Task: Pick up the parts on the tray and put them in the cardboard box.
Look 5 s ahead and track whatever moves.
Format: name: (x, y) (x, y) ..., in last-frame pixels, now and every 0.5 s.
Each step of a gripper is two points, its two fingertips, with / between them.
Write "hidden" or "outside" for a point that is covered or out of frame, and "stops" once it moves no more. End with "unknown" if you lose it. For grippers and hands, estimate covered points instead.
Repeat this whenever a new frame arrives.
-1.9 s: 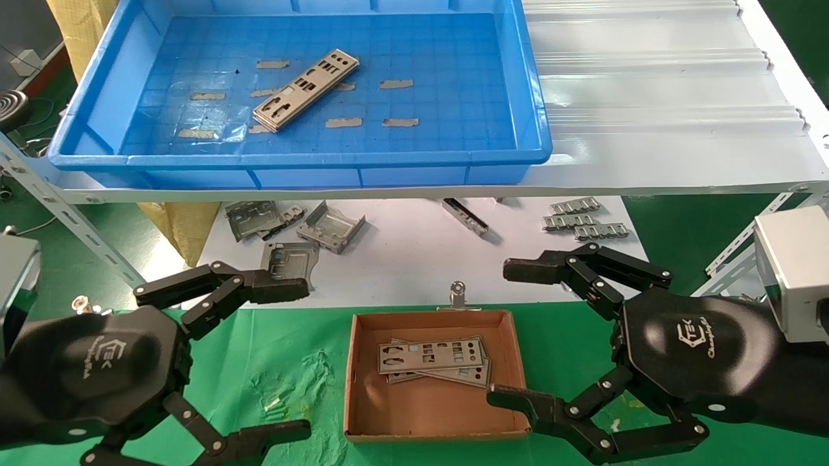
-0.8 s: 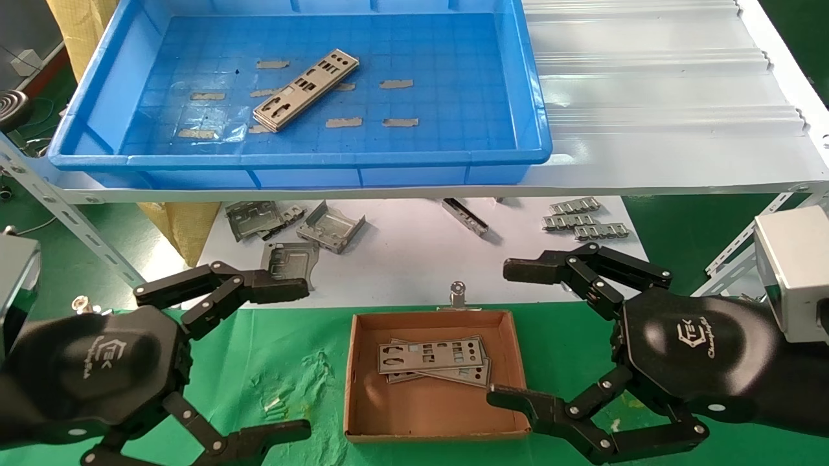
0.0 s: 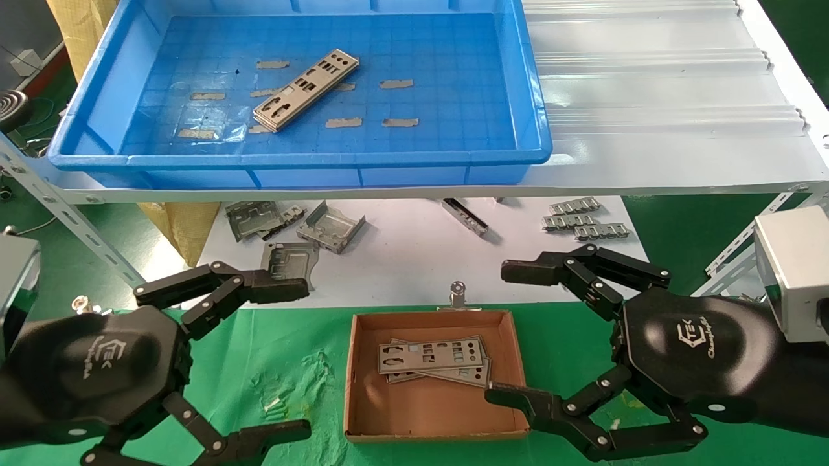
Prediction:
robot's left gripper: (299, 416)/(299, 303) (299, 416)/(299, 303) (299, 416)/(299, 303) (299, 416)/(299, 303) (299, 416)/(299, 303) (305, 376)/(300, 272) (319, 153)/(292, 91) (335, 64)/(295, 27) (343, 76)/(305, 41) (341, 83)/(303, 49) (340, 85)/(308, 58)
robot's right gripper: (495, 394)/(502, 271) (485, 377)/(492, 280) (476, 347)/(480, 302) (474, 329)/(475, 318) (474, 326)/(475, 320) (474, 326)/(475, 320) (474, 326)/(475, 320) (474, 327)/(475, 320) (474, 335)/(476, 312) (479, 363)/(485, 290) (491, 388)/(498, 274)

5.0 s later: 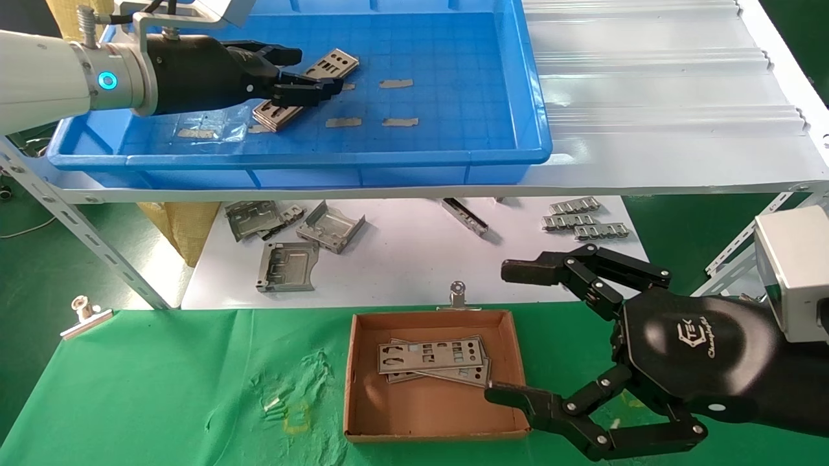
metal I/O shield plate: (306, 89) (306, 86) (303, 57) (325, 56) (385, 178) (439, 355) (417, 328) stops
robot's left gripper: (340, 85)/(307, 58) (338, 76)/(319, 60) (335, 39)/(320, 26) (355, 25)/(341, 9) (406, 192)/(402, 168) (444, 342)/(445, 319) (440, 339)/(439, 318) (449, 346)/(446, 316) (452, 365)/(447, 309) (442, 360)/(434, 293) (411, 341)/(400, 273)

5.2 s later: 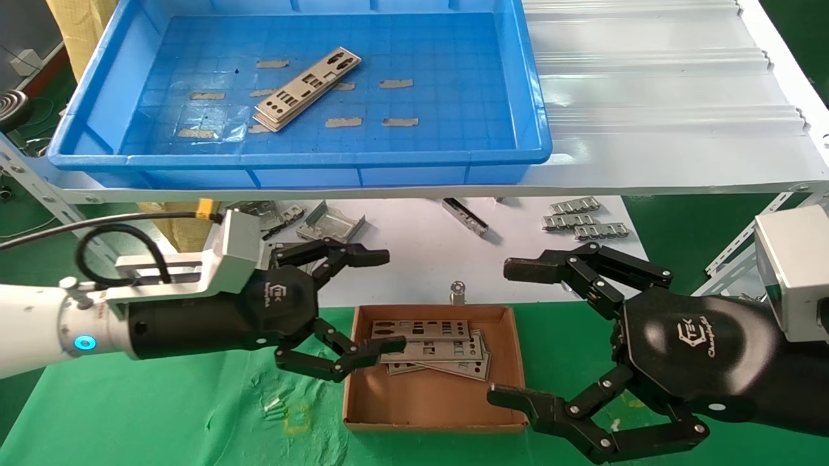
robot's left gripper: (395, 337)/(383, 267) (354, 342)/(343, 264) (314, 383)/(309, 284) (296, 428)/(297, 310) (298, 420)/(298, 306) stops

